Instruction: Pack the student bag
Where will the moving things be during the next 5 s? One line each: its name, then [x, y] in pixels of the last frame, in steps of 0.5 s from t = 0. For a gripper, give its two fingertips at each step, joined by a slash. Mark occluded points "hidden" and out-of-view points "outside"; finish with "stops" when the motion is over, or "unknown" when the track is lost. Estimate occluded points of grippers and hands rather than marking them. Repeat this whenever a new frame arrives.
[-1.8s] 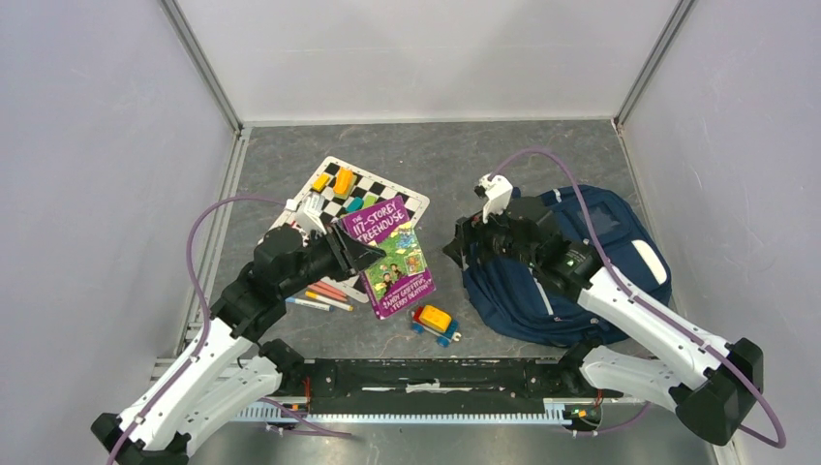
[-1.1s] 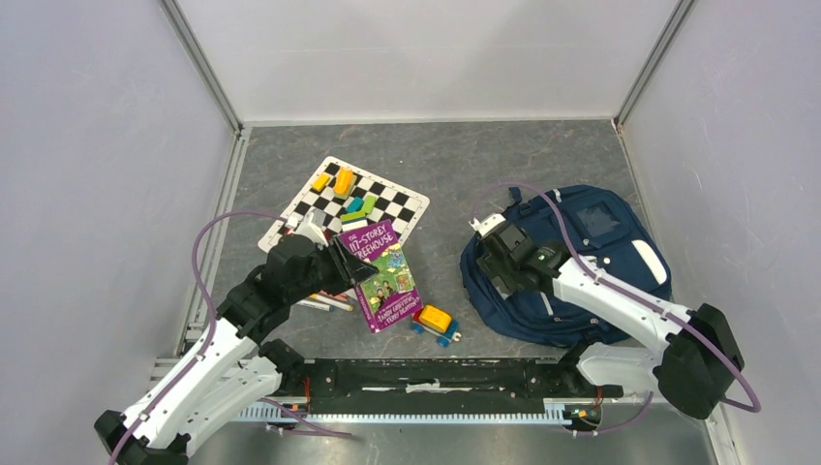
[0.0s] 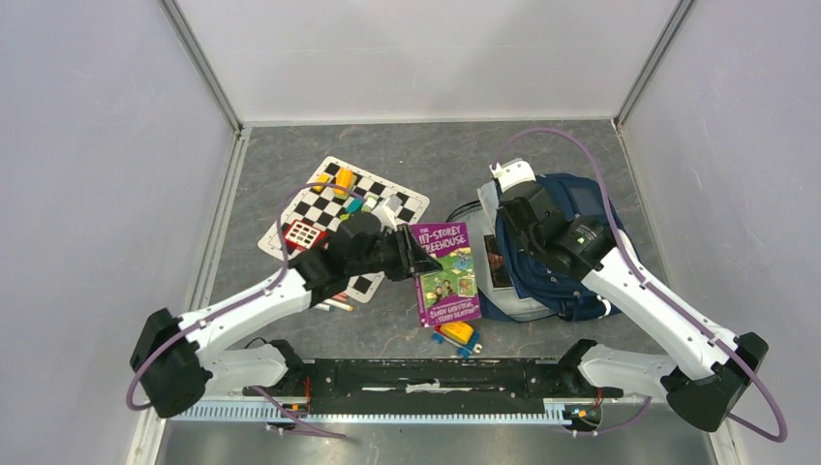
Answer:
purple paperback book: [445, 274] [487, 251] [513, 252] [509, 251] [506, 253] [505, 253] [488, 232] hidden hidden hidden hidden
navy blue backpack: [544, 250] [530, 249] [531, 250] [531, 250] [530, 250] [530, 249] [503, 227] [484, 220] [470, 219] stops
robot's left gripper: [435, 268]/[441, 266] [478, 249]/[484, 246] [506, 254]/[512, 252] [478, 251]/[507, 248] [424, 243]/[459, 240] [434, 258]/[437, 258] [426, 215]/[426, 215] [401, 210]/[401, 210] [385, 210]/[385, 210] [364, 210]/[386, 211] [392, 215]/[419, 237]
robot's right gripper: [523, 224]/[523, 224] [517, 223]/[517, 223] [515, 228]/[515, 228] [517, 226]/[517, 226] [518, 224]/[518, 224] [519, 223]/[519, 223] [499, 195]/[499, 195] [445, 187]/[481, 168] [472, 263]/[503, 248] [490, 275]/[523, 271] [500, 274]/[533, 282]

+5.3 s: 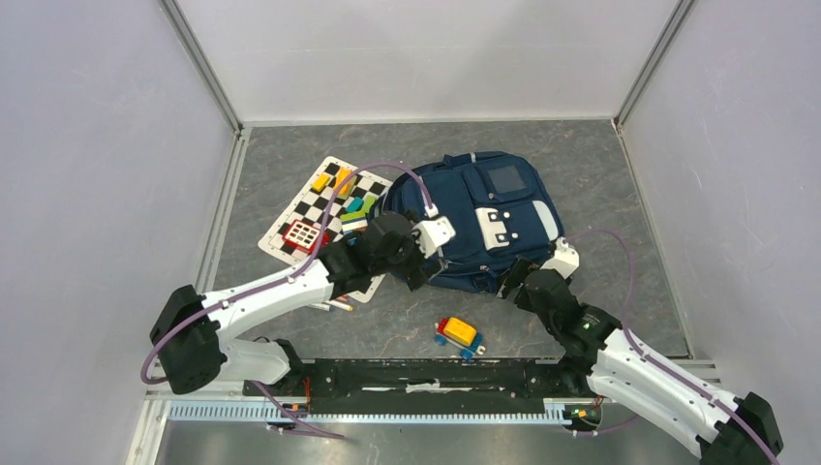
robot's left gripper: [416, 238]/[434, 269] [427, 253]/[438, 286] [418, 248]/[429, 277] [422, 250]/[422, 250] [427, 234]/[427, 234] [425, 234]/[425, 234] [425, 234]/[425, 234] [426, 236]/[426, 236] [427, 237]/[427, 237] [431, 247]/[431, 247] [430, 246]/[430, 246]
robot's right gripper: [497, 279]/[528, 289] [510, 270]/[522, 273] [522, 241]/[522, 241] [523, 235]/[523, 235] [510, 229]/[540, 225] [480, 257]/[500, 242] [479, 266]/[493, 256] [487, 258]/[497, 253] [491, 256]/[491, 256] [483, 266]/[483, 266] [487, 272]/[488, 271]

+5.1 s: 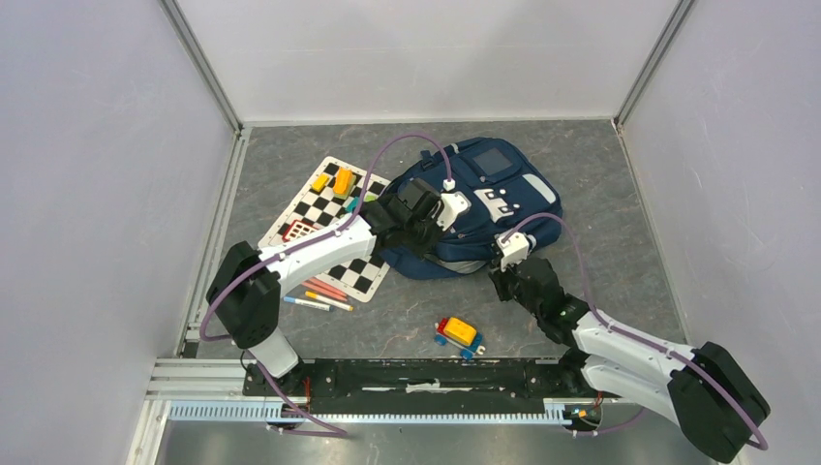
robot's left gripper: [429, 246]/[429, 246] [429, 246]/[429, 246] [429, 246]/[429, 246] [429, 246]/[429, 246] [430, 247]/[430, 247] [432, 250]/[432, 250] [433, 253]/[433, 253] [399, 231]/[425, 248] [421, 266]/[448, 279] [434, 278]/[455, 282] [453, 284]/[454, 284]
robot's right gripper: [489, 272]/[491, 271] [491, 271]/[498, 267] [483, 271]/[495, 265] [491, 263]/[491, 263] [483, 270]/[483, 270] [461, 274]/[461, 274] [441, 276]/[441, 276] [447, 273]/[471, 261] [487, 255]/[523, 245] stops

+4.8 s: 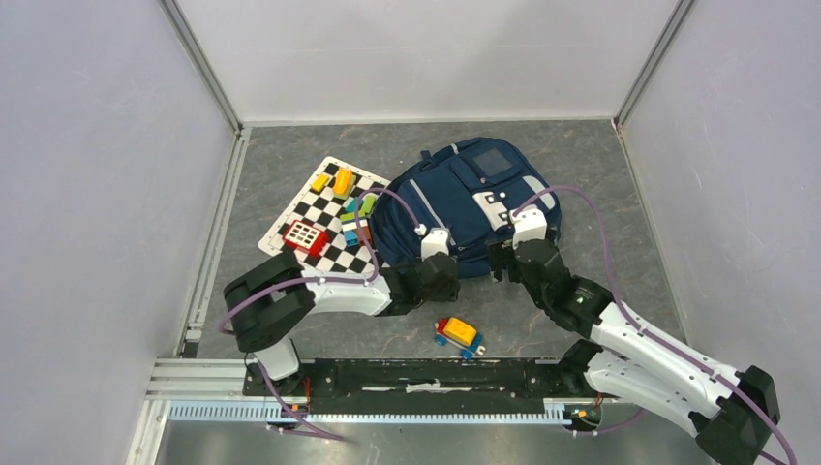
navy blue backpack: [466, 209] [465, 210] [464, 211] [472, 211] [479, 211] [481, 212] [482, 213] [482, 213] [482, 216] [484, 225] [485, 229]
robot's left gripper: [444, 283]/[459, 285] [445, 277]/[445, 277] [435, 279]/[435, 279] [431, 277]/[431, 277] [409, 251]/[409, 251] [402, 244]/[402, 244] [407, 252]/[407, 252] [407, 250]/[407, 250] [406, 249]/[406, 249] [397, 244]/[397, 244] [397, 242]/[397, 242]
robot's right gripper: [492, 256]/[529, 246] [475, 266]/[505, 245] [451, 279]/[470, 249] [459, 259]/[459, 259] [486, 252]/[486, 252] [485, 259]/[506, 244] [435, 261]/[454, 233] [423, 262]/[436, 240] [432, 251]/[432, 251] [454, 269]/[454, 269] [457, 277]/[471, 257]

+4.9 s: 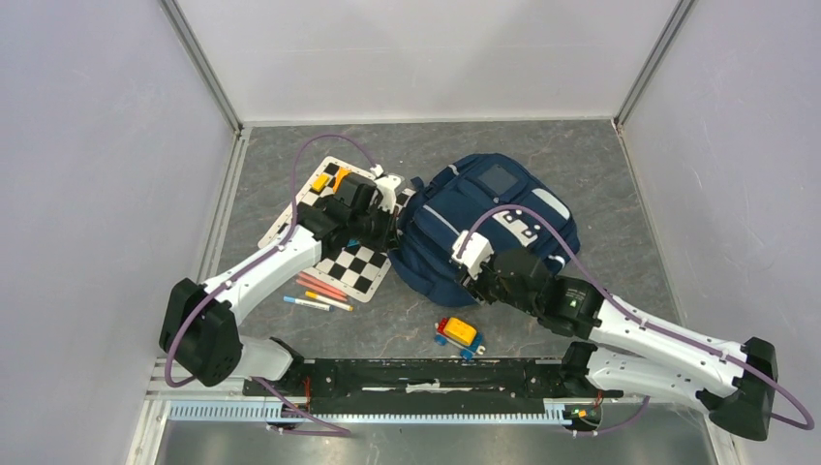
navy blue backpack: [485, 229] [485, 229] [485, 229] [490, 229] [501, 231] [507, 231] [506, 231] [505, 236] [505, 242] stops
robot's left gripper: [399, 243]/[399, 243] [399, 242]/[399, 242] [400, 242]/[400, 242] [409, 245]/[409, 245] [430, 244]/[430, 244] [427, 236]/[427, 236] [419, 226]/[419, 226] [409, 228]/[409, 228] [421, 235]/[421, 235] stops
robot's right gripper: [460, 279]/[470, 263] [423, 258]/[443, 236] [413, 254]/[419, 247] [434, 256]/[434, 256] [456, 260]/[456, 260] [462, 253]/[462, 253] [465, 253]/[465, 253] [471, 264]/[471, 264] [472, 268]/[486, 248] [435, 261]/[457, 239] [428, 267]/[439, 257]

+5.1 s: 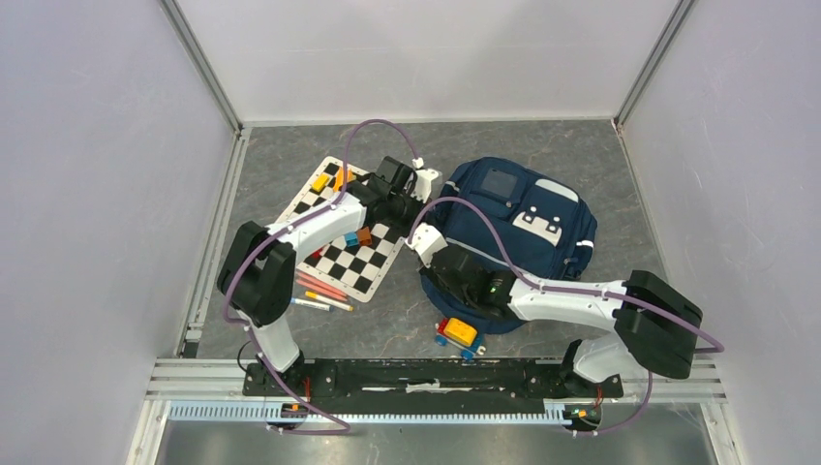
navy blue backpack: [505, 243] [514, 243] [522, 240] [518, 231] [502, 228] [488, 225] stops
robot's left gripper: [426, 238]/[426, 238] [433, 221]/[433, 221] [440, 223]/[440, 223] [386, 164]/[418, 173] [318, 176]/[356, 179] [363, 217]/[392, 221] [389, 229]/[414, 230] [397, 234]/[415, 232] [405, 238]/[408, 238] stops
robot's right gripper: [432, 263]/[432, 263] [449, 262]/[449, 262] [460, 262]/[460, 262] [434, 234]/[434, 234] [379, 196]/[403, 176] [456, 217]/[489, 194] [493, 253]/[524, 235] [489, 270]/[518, 255] [481, 277]/[504, 259] [485, 285]/[501, 272] [489, 286]/[502, 276]

